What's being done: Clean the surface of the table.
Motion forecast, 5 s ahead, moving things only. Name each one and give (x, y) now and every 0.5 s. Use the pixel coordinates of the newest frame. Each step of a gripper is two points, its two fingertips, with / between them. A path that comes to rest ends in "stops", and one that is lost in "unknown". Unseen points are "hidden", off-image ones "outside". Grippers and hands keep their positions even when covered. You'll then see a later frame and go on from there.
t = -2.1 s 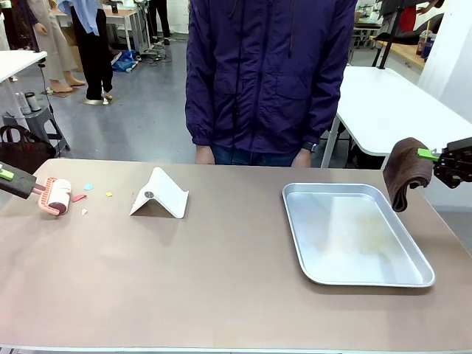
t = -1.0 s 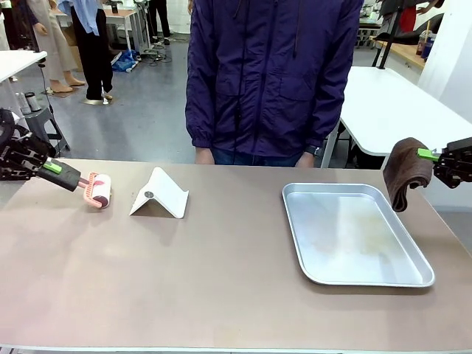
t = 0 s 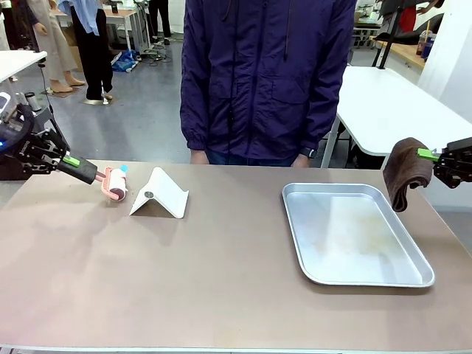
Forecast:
pink lint roller with black handle: (94, 176) (63, 161) (22, 155) (14, 169) (5, 183) (0, 192) (0, 192) (0, 192) (11, 181) (38, 153) (80, 139)
brown cloth: (406, 171) (406, 171) (406, 171) (406, 171) (406, 171) (406, 171) (406, 171) (406, 171) (387, 167) (338, 156) (287, 161)
blue paper scrap: (124, 168) (94, 146) (55, 133) (35, 147) (15, 160) (3, 168) (3, 168) (3, 168) (24, 158) (75, 132) (134, 124)
red paper scrap: (124, 179) (95, 160) (55, 153) (34, 171) (14, 188) (1, 198) (1, 198) (1, 198) (22, 187) (73, 158) (130, 146)
robot's left gripper: (79, 167)/(75, 172) (59, 132)/(57, 139) outside outside outside outside outside outside outside outside (37, 119)/(37, 128)
robot's right gripper: (416, 157)/(417, 154) (415, 157)/(417, 154) (415, 157)/(417, 154) (416, 157)/(417, 154) (416, 157)/(417, 154) (416, 157)/(417, 154) (416, 157)/(417, 154) (416, 157)/(417, 154) (413, 158)/(414, 155) (366, 143)/(366, 141) (296, 143)/(296, 140)

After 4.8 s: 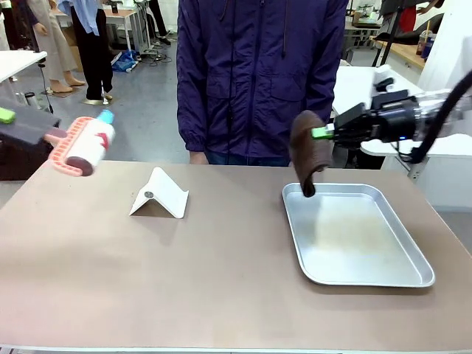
pink lint roller with black handle: (55, 136) (112, 144) (140, 150) (143, 154) (141, 150) (154, 159) (161, 170) (164, 174) (154, 179) (158, 183) (158, 183)
brown cloth: (309, 150) (260, 172) (237, 181) (240, 180) (243, 180) (240, 190) (236, 193) (234, 195) (232, 196) (227, 199) (228, 200)
blue paper scrap: (106, 117) (160, 134) (178, 146) (180, 150) (177, 146) (185, 155) (189, 166) (192, 167) (183, 172) (188, 176) (188, 177)
red paper scrap: (103, 140) (155, 153) (175, 162) (177, 167) (174, 162) (182, 169) (187, 180) (190, 182) (181, 186) (187, 190) (187, 190)
white paper scrap: hidden hidden hidden (175, 185) (172, 179) (182, 187) (187, 196) (191, 198) (181, 201) (187, 207) (187, 208)
robot's left gripper: outside/(1, 131) (87, 117)/(83, 125) (124, 135)/(117, 140) (125, 136)/(118, 142) (124, 132)/(117, 137) (144, 138)/(137, 143) (150, 154)/(144, 158) (156, 161)/(150, 165) (141, 167)/(136, 171) (146, 170)/(141, 175) (146, 171)/(141, 175)
robot's right gripper: (322, 137)/(321, 135) (262, 163)/(261, 161) (239, 168)/(238, 166) (240, 168)/(239, 167) (241, 168)/(240, 167) (241, 177)/(240, 176) (236, 180)/(235, 179) (234, 183)/(233, 181) (232, 184)/(231, 182) (227, 186)/(226, 184) (227, 186)/(226, 185)

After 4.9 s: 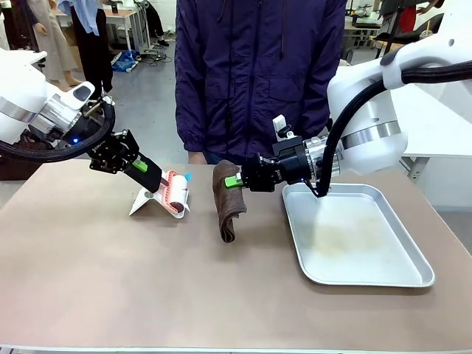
brown cloth: (228, 198) (226, 206) (230, 212) (232, 211) (237, 214) (243, 223) (248, 232) (257, 235) (260, 232) stops
blue paper scrap: (188, 176) (188, 180) (189, 181) (190, 186) stops
white paper scrap: (187, 207) (186, 211) (187, 212) (188, 217) stops
robot's left gripper: (146, 171)/(141, 175) (146, 173)/(141, 177) (146, 174)/(141, 178) (149, 176)/(144, 180) (150, 176)/(145, 180) (151, 176)/(145, 180) (152, 176)/(140, 183) (154, 169)/(131, 183) (145, 157)/(122, 173) (100, 147)/(84, 169) (52, 149)/(51, 176)
robot's right gripper: (227, 186)/(226, 184) (226, 192)/(225, 190) (228, 199)/(227, 197) (231, 196)/(229, 194) (235, 199)/(233, 198) (242, 207)/(241, 205) (251, 215)/(244, 208) (263, 221)/(246, 206) (271, 215)/(249, 199) (279, 185)/(262, 162) (292, 170)/(291, 139)

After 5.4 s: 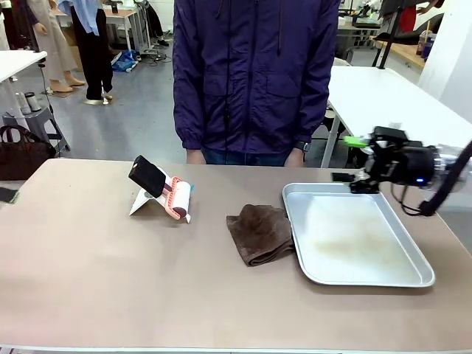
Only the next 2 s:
robot's left gripper: outside/(21, 194) outside outside stops
robot's right gripper: (325, 177)/(337, 142) (394, 169)/(415, 134) (419, 170)/(440, 135) stops

